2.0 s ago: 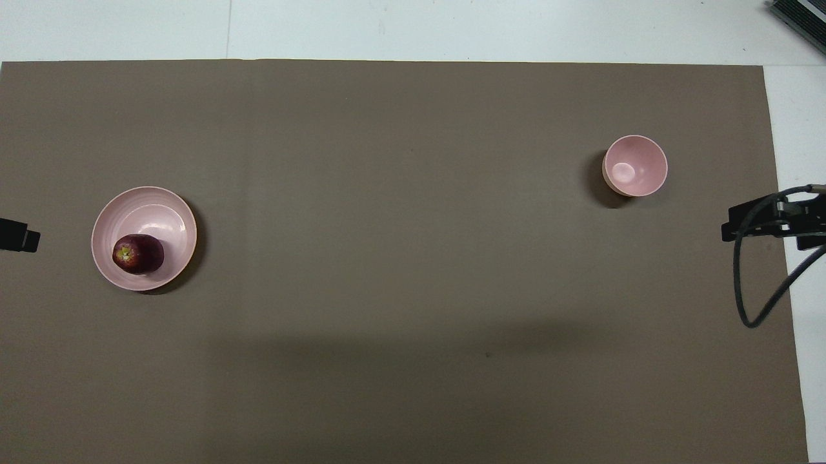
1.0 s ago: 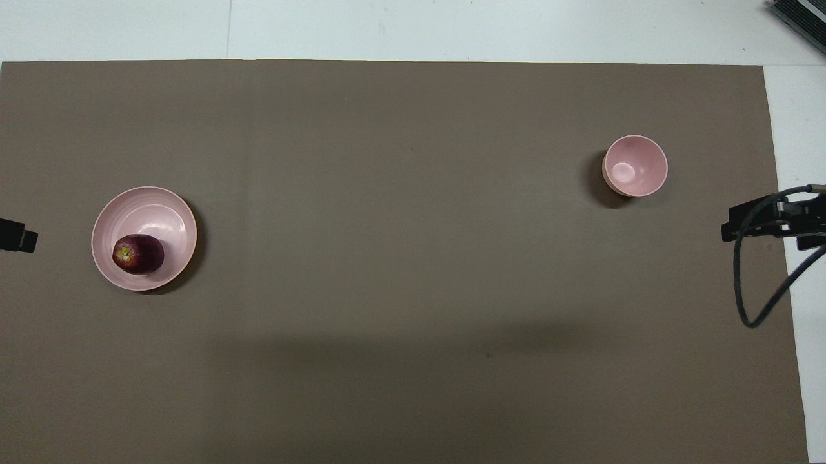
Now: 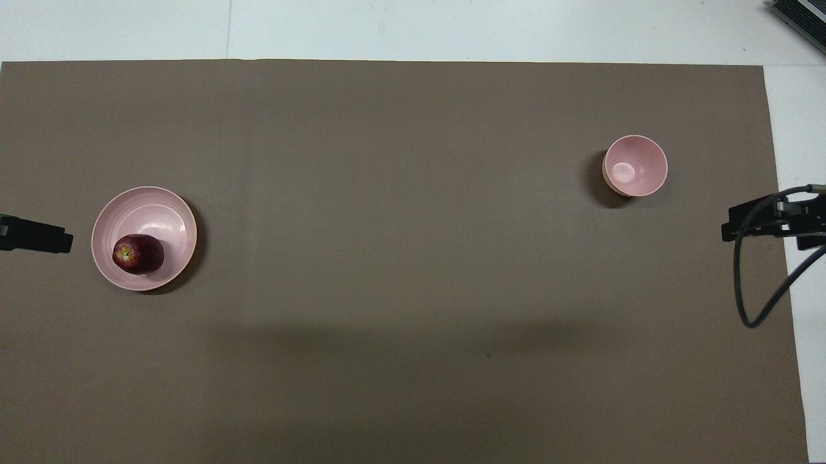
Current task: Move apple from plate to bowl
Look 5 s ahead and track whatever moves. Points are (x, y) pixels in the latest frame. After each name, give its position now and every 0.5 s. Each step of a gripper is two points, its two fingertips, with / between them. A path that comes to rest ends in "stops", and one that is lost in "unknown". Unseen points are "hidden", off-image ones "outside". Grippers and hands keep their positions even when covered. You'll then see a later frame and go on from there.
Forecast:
dark red apple: (138, 254) (138, 254) (138, 254) (138, 254) (138, 254) (138, 254) (138, 254) (135, 253) (132, 253) (138, 243) (176, 219)
robot's left gripper: (63, 243)/outside (60, 247)/outside (54, 246)/outside (49, 249)/outside (98, 240)/(35, 234) (119, 239)/(64, 235) (151, 247)/(102, 243) (147, 251)/(98, 250) (148, 249)/(111, 252) (148, 231)/(109, 233) (190, 213)/(155, 219)
robot's right gripper: (798, 242)/(727, 233) (803, 242)/(732, 233) (807, 243)/(736, 233) (802, 248)/(732, 234) (749, 252)/(682, 228) (734, 248)/(668, 226) (732, 250)/(667, 227) (732, 250)/(667, 228) (729, 254)/(664, 232) (717, 255)/(653, 234) (666, 259)/(609, 232)

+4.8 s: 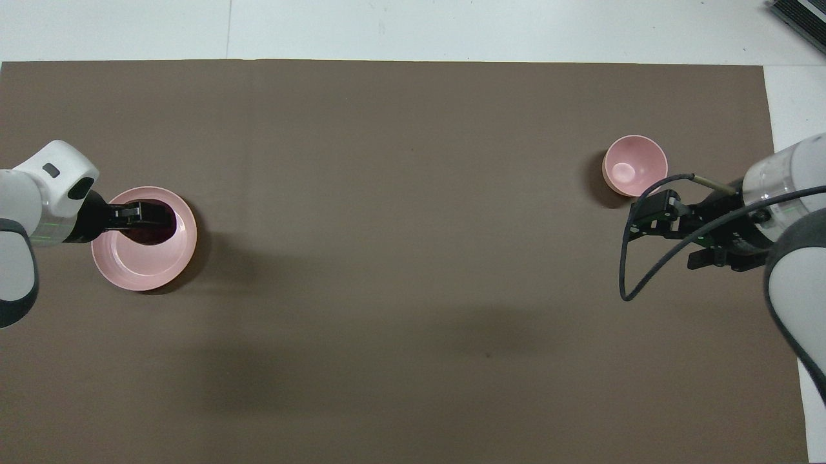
dark red apple: (150, 222) (230, 214) (312, 197) (367, 213) (391, 222) (392, 226) (393, 226) (399, 227) (401, 228) (401, 227) (440, 220)
robot's left gripper: (165, 217)/(127, 222) (243, 206)/(214, 217) (319, 187)/(298, 205) (381, 196)/(360, 215) (401, 214)/(378, 231) (401, 215)/(378, 232) (402, 214)/(378, 231) (411, 218)/(386, 234) (411, 217)/(386, 233) (414, 219)/(380, 236) (377, 236)/(338, 245)
robot's right gripper: (687, 260)/(627, 235) (613, 269)/(564, 232) (520, 273)/(489, 223) (452, 257)/(443, 201) (424, 243)/(419, 189) (414, 249)/(405, 193) (407, 250)/(399, 192) (392, 257)/(383, 205) (391, 255)/(383, 208) (394, 250)/(386, 202) (436, 239)/(425, 195)

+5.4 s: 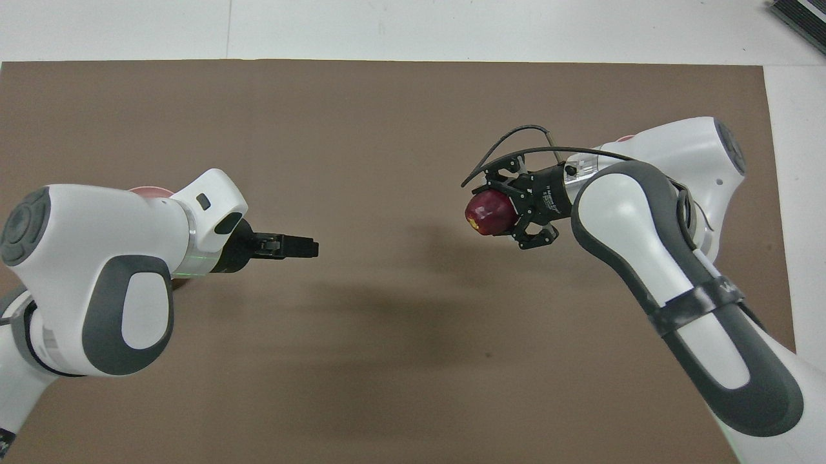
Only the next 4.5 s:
dark red apple: (492, 211) (538, 206) (589, 199) (637, 152) (631, 159) stops
robot's left gripper: (308, 246)/(264, 245) (204, 221)/(151, 216) (117, 190)/(49, 185) (51, 216)/outside (45, 226)/outside (47, 238)/outside stops
robot's right gripper: (496, 229)/(478, 192) (566, 213)/(538, 188) (645, 177)/(610, 167) (654, 157)/(617, 151) (654, 159)/(611, 152) (668, 170)/(622, 163) (723, 191)/(666, 186) (780, 245)/(713, 239) (796, 243)/(724, 238) (802, 221)/(728, 217)

